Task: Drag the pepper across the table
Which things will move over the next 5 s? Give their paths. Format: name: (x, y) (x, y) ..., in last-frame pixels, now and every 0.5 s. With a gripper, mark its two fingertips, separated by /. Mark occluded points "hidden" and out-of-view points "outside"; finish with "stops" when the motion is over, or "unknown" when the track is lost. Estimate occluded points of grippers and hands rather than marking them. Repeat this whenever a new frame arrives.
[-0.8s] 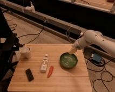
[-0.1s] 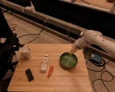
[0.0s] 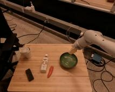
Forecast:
robot's right gripper: (70, 53)/(73, 46) (70, 53)/(73, 46) (70, 53)/(73, 46) (69, 53)/(73, 46) (64, 58)/(65, 49) (57, 62)/(56, 53) (52, 68)/(50, 59) (52, 68)/(50, 59) (51, 70)/(49, 62) (52, 72)/(50, 64) (53, 73)/(51, 65)

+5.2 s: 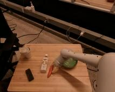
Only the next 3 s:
red pepper: (51, 71) (50, 72) (51, 74) (54, 77) (60, 80) (66, 82) (73, 85)
robot's right gripper: (53, 72)/(52, 66) (53, 70)/(53, 67) (55, 72)/(54, 70) (59, 75)/(58, 73) (65, 79)/(65, 77) (73, 82)/(74, 80) (79, 86)/(80, 84)

